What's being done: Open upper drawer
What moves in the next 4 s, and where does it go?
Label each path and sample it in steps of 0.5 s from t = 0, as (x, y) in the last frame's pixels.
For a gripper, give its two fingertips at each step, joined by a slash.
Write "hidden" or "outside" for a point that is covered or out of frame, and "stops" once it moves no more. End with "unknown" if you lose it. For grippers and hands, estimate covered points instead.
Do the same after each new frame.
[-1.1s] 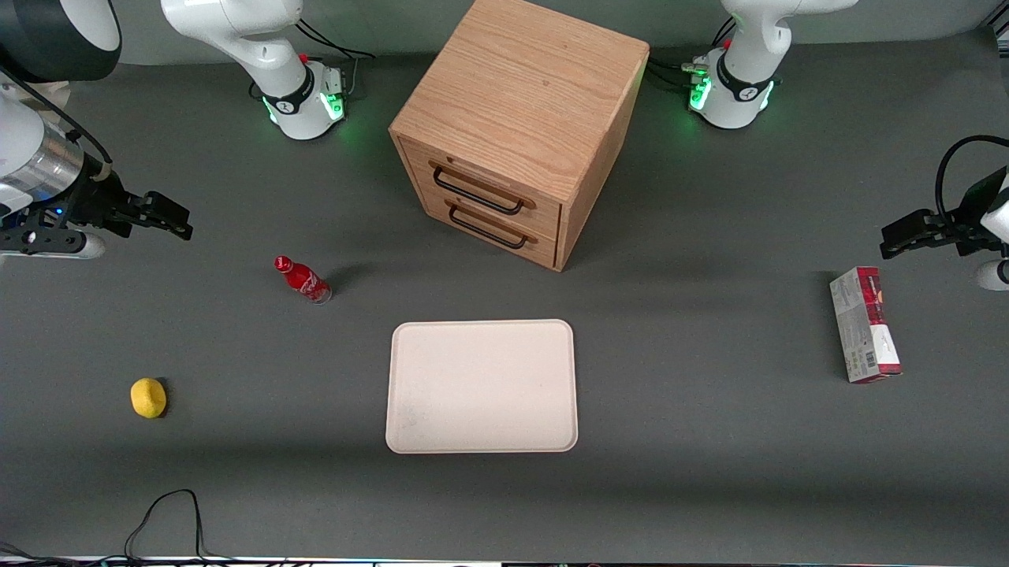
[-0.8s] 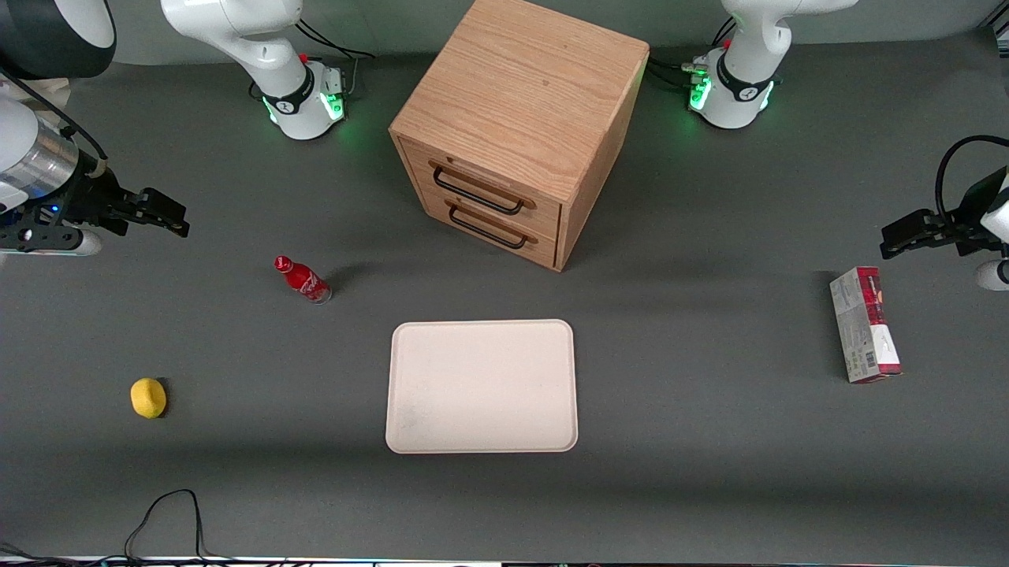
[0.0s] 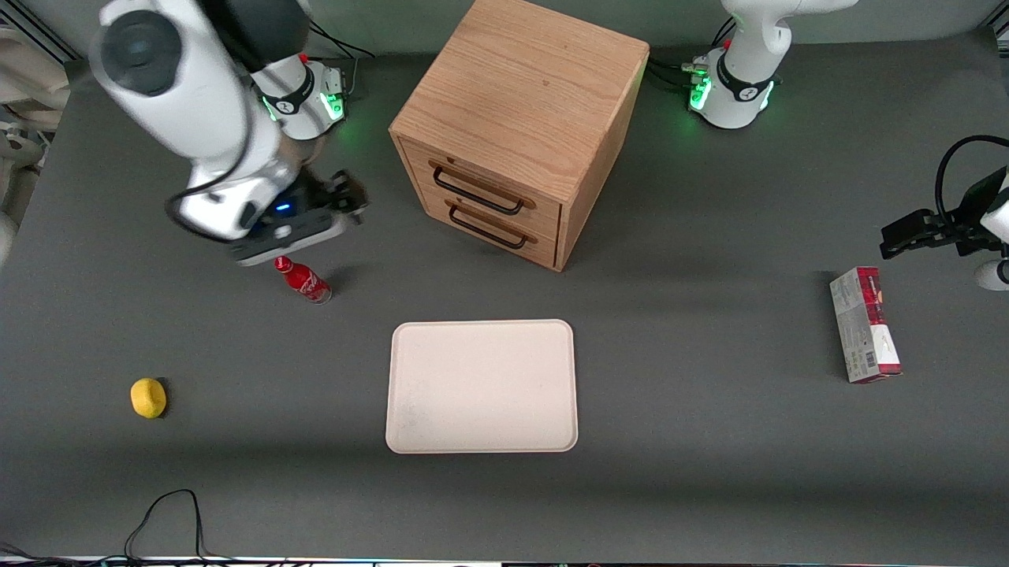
upper wooden drawer with black handle: (511, 129) (511, 129) (511, 129) (511, 129) (511, 129) (507, 135) (484, 177) (462, 219) (441, 255)
gripper: (299, 240)/(356, 220) (414, 198)/(452, 157) (436, 217)/(463, 171) (446, 226)/(470, 182) (450, 234)/(473, 191) (448, 245)/(471, 202) (414, 297)/(442, 255) (371, 346)/(404, 306) (332, 376)/(373, 334)

